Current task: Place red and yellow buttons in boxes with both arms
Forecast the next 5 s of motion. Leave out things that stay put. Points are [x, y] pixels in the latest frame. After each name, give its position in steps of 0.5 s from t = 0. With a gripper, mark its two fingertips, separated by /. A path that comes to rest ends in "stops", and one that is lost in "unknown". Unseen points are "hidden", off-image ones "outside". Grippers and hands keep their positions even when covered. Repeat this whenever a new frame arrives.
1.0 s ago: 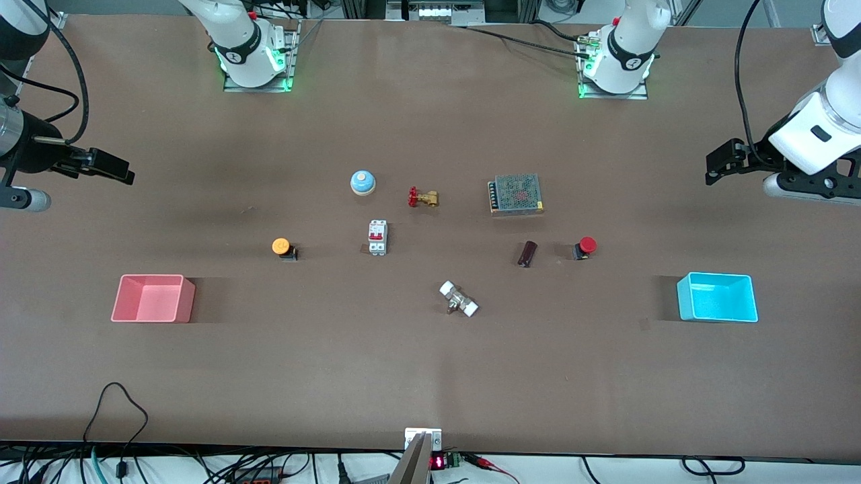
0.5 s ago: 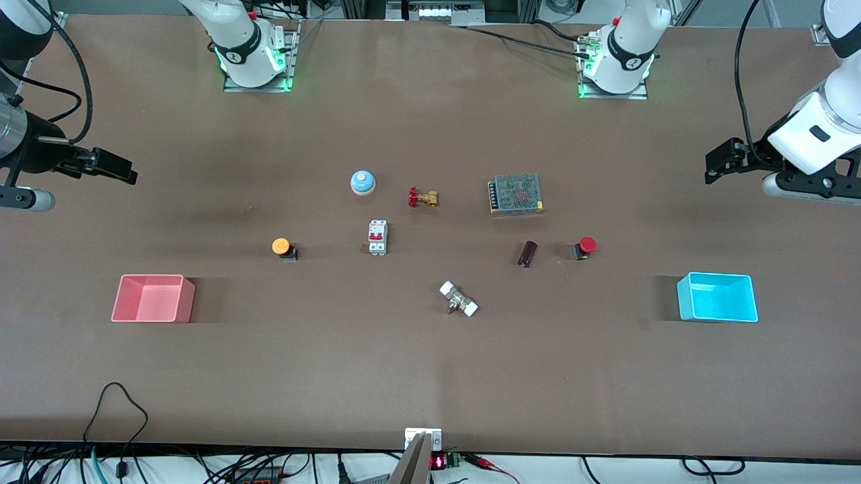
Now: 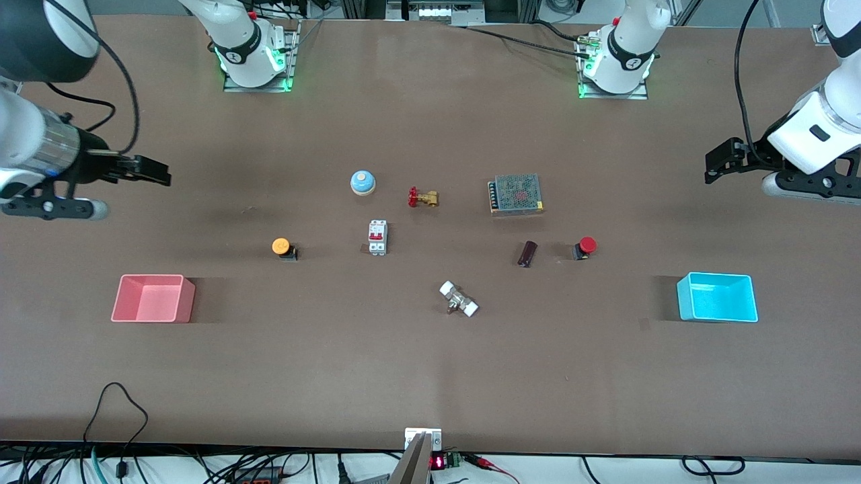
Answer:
yellow push button: [284, 249] [284, 249] [284, 249] [284, 249] [284, 249] [284, 249] [284, 249] [274, 251] [197, 254] [158, 267] [129, 282]
robot's left gripper: [708, 180]/[760, 186] [708, 179]/[760, 185] [706, 179]/[759, 185] [689, 188]/[738, 193] [628, 237]/[672, 238] [583, 257]/[622, 258] [570, 252]/[605, 252] [564, 253]/[594, 253] [571, 254]/[585, 254] [616, 260]/[631, 260] [689, 267]/[705, 266]
robot's right gripper: [118, 178]/[165, 181] [166, 203]/[211, 203] [215, 219]/[256, 218] [239, 238]/[277, 236] [255, 249]/[291, 247] [262, 249]/[297, 245] [272, 249]/[292, 247] [272, 252]/[287, 250] [188, 252]/[208, 251] [117, 264]/[136, 262] [122, 281]/[140, 279]

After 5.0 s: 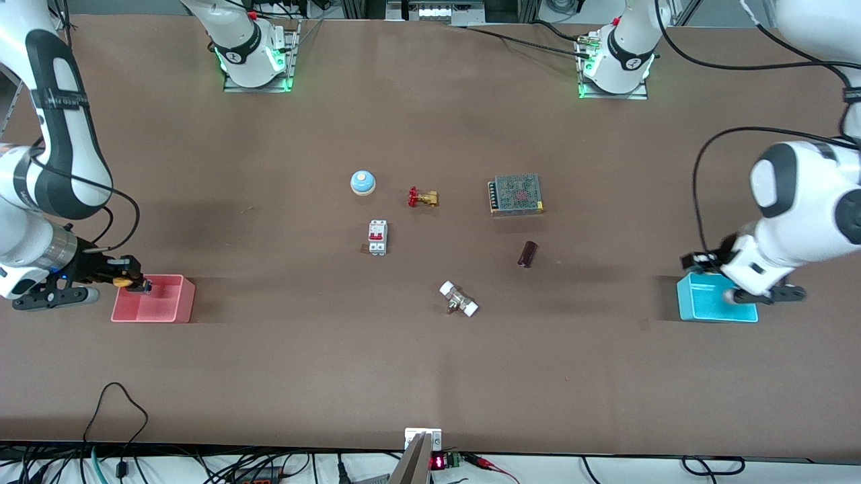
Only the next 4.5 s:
yellow push button: [129, 282] [144, 289] [151, 294] [156, 296] stops
robot's left gripper: [689, 267]/[705, 266] [713, 291]/[729, 290] [709, 296]/[724, 295] [703, 299]/[717, 298] [699, 300]/[727, 299] [713, 291]/[751, 290] [716, 257]/[758, 259] [704, 222]/[751, 226] [688, 198]/[739, 204] [693, 192]/[745, 197]
robot's right gripper: [122, 281]/[140, 279] [138, 287]/[154, 285] [145, 294]/[160, 291] [145, 296]/[163, 293] [142, 296]/[164, 293] [139, 297]/[168, 292] [133, 295]/[170, 289] [104, 254]/[149, 243] [78, 196]/[130, 188] [82, 191]/[134, 183]

